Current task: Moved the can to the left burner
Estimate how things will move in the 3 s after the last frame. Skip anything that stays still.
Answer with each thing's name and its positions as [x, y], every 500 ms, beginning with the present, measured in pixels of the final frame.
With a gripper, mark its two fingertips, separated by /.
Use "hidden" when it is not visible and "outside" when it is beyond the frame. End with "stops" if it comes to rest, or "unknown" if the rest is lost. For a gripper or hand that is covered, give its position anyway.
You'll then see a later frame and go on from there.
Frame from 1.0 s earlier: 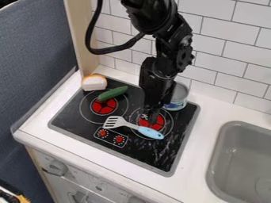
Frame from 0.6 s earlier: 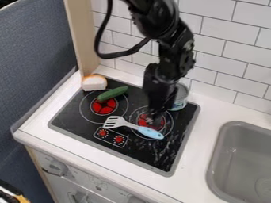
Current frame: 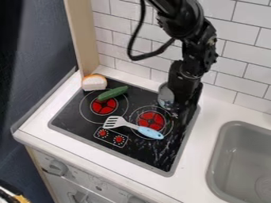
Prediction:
blue labeled tin can: [171, 96] [171, 96] [171, 96] [157, 97] [140, 101] [130, 100] [120, 98]
black robot gripper: [182, 124]/[186, 125] [189, 117]/[193, 116] [189, 111]/[192, 109] [175, 111]/[178, 109] [160, 109]/[163, 107] [138, 113]/[142, 111] [116, 116]/[120, 115]

